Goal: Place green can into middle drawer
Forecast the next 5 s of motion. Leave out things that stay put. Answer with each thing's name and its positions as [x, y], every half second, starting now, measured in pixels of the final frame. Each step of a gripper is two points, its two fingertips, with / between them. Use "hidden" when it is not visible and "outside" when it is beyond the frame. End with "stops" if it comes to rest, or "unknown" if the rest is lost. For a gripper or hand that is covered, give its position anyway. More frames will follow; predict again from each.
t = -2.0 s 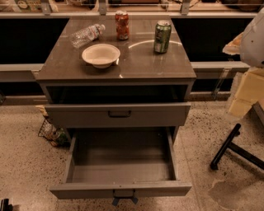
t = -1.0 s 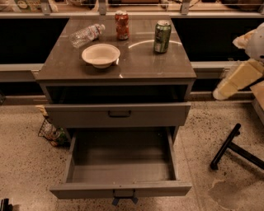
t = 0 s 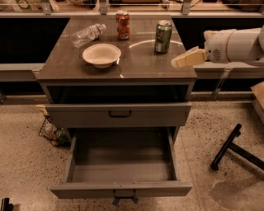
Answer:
green can: [163, 37] [163, 37] [163, 37] [163, 37] [163, 37] [158, 37] [155, 36] [156, 38] [158, 44] [159, 52] [156, 58]
robot gripper: [173, 63]/[205, 33] [172, 59]/[207, 31] [163, 58]/[200, 34] [154, 52]/[189, 31] [147, 48]/[181, 28] [147, 41]/[166, 29] [147, 37]/[159, 28] [149, 40]/[160, 29] [151, 48]/[162, 34] [153, 56]/[162, 40] [151, 63]/[159, 45]

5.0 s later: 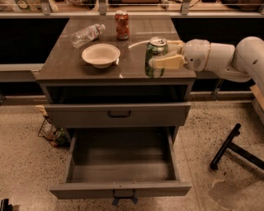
green can: [156, 58] [152, 73] [146, 96] [142, 112] [142, 115] [135, 132] [128, 150] [120, 155] [113, 156] [106, 155] [102, 154]
robot gripper: [151, 63]/[159, 45] [147, 78]/[156, 61] [142, 103]/[149, 84] [138, 121]/[144, 99] [138, 124]/[143, 102] [131, 142]/[134, 120] [125, 160]/[126, 139] [118, 165]/[118, 145] [110, 165]/[111, 147] [103, 164]/[105, 146] [99, 162]/[101, 145]

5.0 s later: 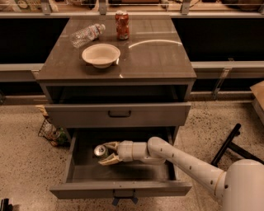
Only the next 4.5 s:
robot gripper: [99, 162]/[101, 145] [98, 161]/[103, 139] [103, 161]/[111, 135] [115, 151]/[122, 132] [136, 133]/[137, 129] [142, 116]/[143, 113] [143, 113]/[144, 110] [143, 113]/[144, 110] stops

